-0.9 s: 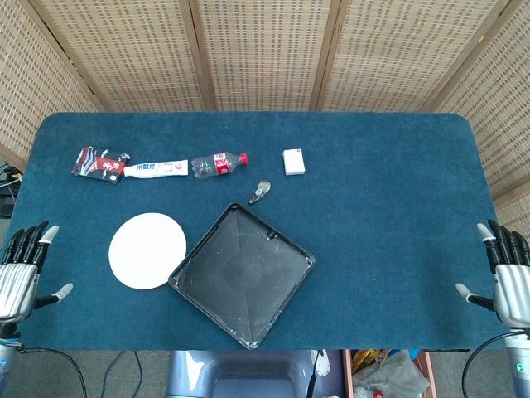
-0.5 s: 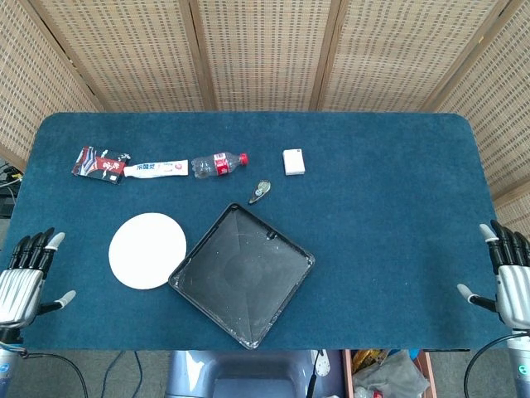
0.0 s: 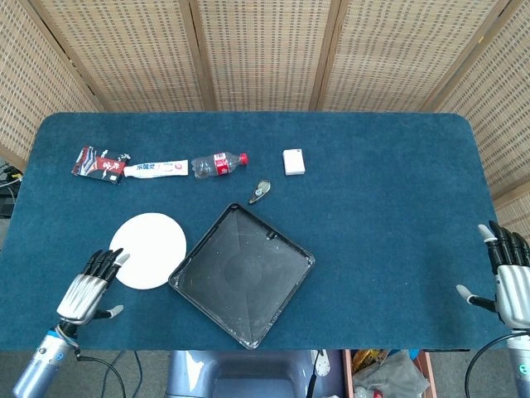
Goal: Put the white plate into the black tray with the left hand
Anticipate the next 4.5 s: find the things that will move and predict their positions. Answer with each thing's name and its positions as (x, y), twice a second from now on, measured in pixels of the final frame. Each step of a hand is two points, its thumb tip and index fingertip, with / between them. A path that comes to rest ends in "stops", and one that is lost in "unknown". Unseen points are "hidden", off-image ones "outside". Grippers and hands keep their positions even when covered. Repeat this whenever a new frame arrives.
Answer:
white round plate: (147, 250) (147, 250) (149, 247) (150, 240) (148, 228) (158, 216) (229, 239) (247, 251) (244, 262) (240, 266)
left robot hand: (122, 307)/(128, 255) (131, 294)/(137, 246) (134, 285)/(141, 241) (134, 275)/(141, 252) (129, 250)/(133, 241) (136, 230)/(142, 225) (208, 245)/(215, 244) (231, 252)/(237, 251) (213, 277)/(237, 239) (187, 286)/(216, 237)

